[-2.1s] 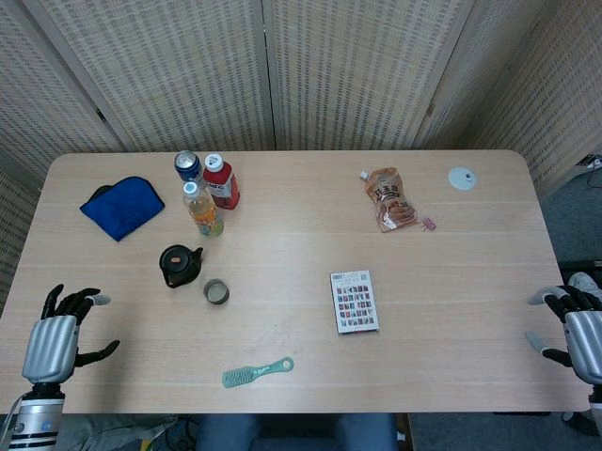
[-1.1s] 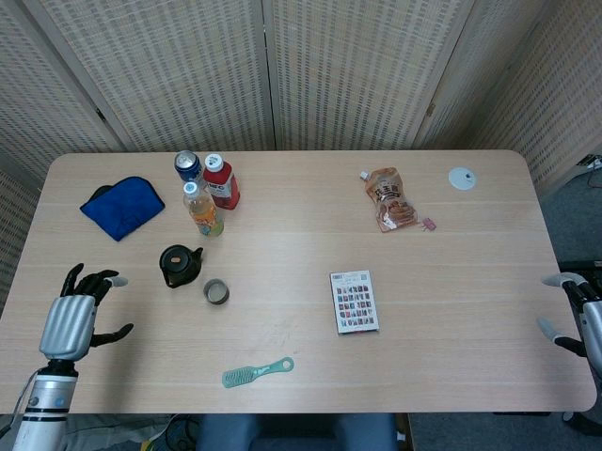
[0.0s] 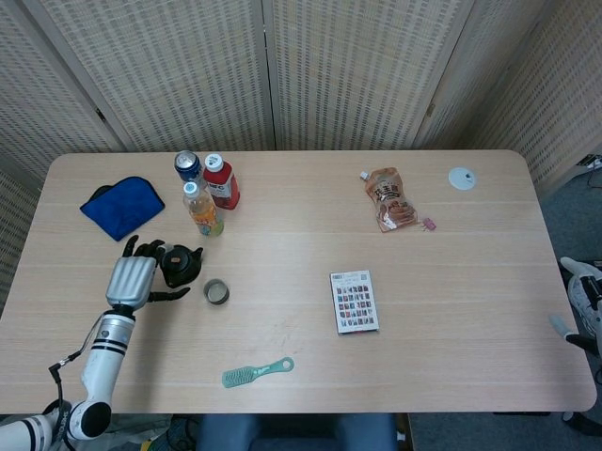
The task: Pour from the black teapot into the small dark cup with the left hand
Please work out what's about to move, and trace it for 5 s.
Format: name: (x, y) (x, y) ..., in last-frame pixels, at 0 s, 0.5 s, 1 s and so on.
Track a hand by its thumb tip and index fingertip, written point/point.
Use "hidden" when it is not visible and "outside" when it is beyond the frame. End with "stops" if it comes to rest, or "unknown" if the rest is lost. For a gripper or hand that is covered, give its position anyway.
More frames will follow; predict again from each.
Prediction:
black teapot: (180, 265) (180, 265) (179, 264) (179, 262) (179, 262) (179, 262) (177, 258) (174, 251) stops
left robot hand: (189, 288)/(172, 247) (189, 288)/(176, 246) (177, 285)/(164, 244) (155, 281)/(148, 238) (151, 284)/(149, 239) (174, 286)/(174, 241) (173, 281)/(172, 236) (158, 272)/(155, 229) (163, 282)/(162, 239) (174, 297)/(176, 256) (167, 296)/(171, 256)
right robot hand: (550, 316)/(561, 259) (554, 317)/(565, 261) (554, 317)/(565, 261) (552, 318)/(562, 262) (549, 318)/(559, 261) (549, 318)/(560, 263) (552, 319)/(563, 263) (552, 319)/(562, 261) (545, 321)/(552, 264) (532, 325)/(535, 271) (527, 328)/(528, 276)

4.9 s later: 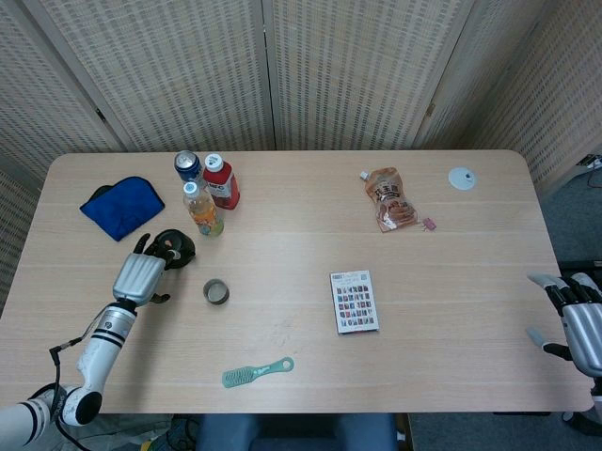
black teapot: (172, 249) (172, 249) (172, 250) (172, 251) (170, 255) (167, 260) (163, 261) (158, 264) (153, 275) stops
left robot hand: (169, 296)/(173, 256) (159, 295)/(163, 257) (160, 298)/(161, 260) (162, 300)/(160, 263) (163, 304)/(160, 265) (167, 302)/(158, 266) (180, 289)/(156, 263) (182, 275)/(151, 260) (174, 264)/(146, 261) (166, 259)/(142, 261) (162, 257)/(143, 261)

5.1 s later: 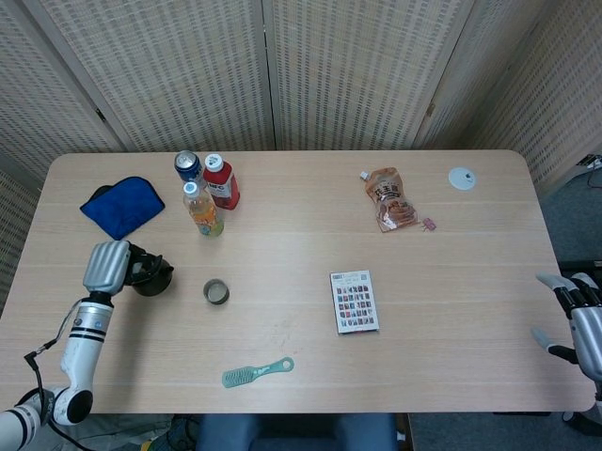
black teapot: (150, 274) (164, 281) (176, 285) (184, 287) (187, 286) (181, 283) (178, 279) (179, 275) (179, 272) stops
left robot hand: (162, 256)/(143, 261) (176, 266)/(155, 267) (191, 273)/(169, 270) (202, 277)/(182, 271) (207, 276)/(189, 269) (203, 272)/(188, 267) (201, 269)/(188, 265) (204, 266)/(191, 263) (206, 268)/(195, 266) (209, 271)/(198, 269) (208, 271)/(198, 270)
right robot hand: (532, 329)/(536, 276) (535, 330)/(539, 276) (538, 328)/(543, 275) (539, 326)/(546, 273) (541, 327)/(548, 274) (542, 328)/(548, 274) (543, 327)/(549, 274) stops

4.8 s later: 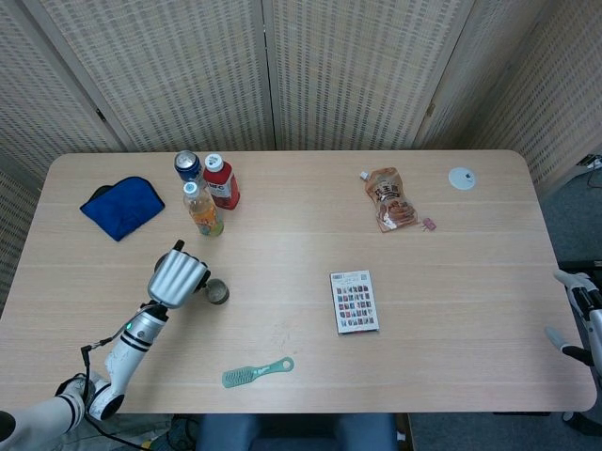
black teapot: (179, 271) (177, 269) (177, 268) (177, 268) (177, 268) (179, 270) (190, 274) (193, 276) (174, 276) (166, 278) (166, 281)
left robot hand: (209, 272)/(198, 270) (208, 271)/(198, 270) (209, 271)/(198, 270) (209, 271)/(198, 270) (209, 271)/(198, 270) (209, 272)/(198, 270) (213, 268)/(199, 264) (199, 256)/(182, 255) (180, 254)/(163, 253) (177, 259)/(157, 255) (183, 268)/(160, 262)

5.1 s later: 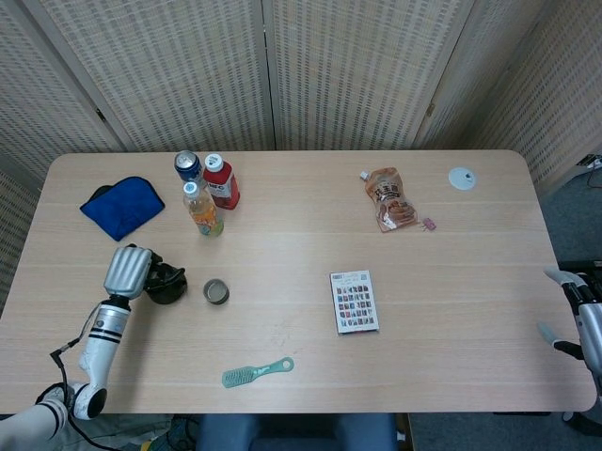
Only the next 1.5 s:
left robot hand: (183, 270)/(161, 263) (188, 274)/(166, 262) (172, 258)/(169, 242) (160, 273)/(164, 237)

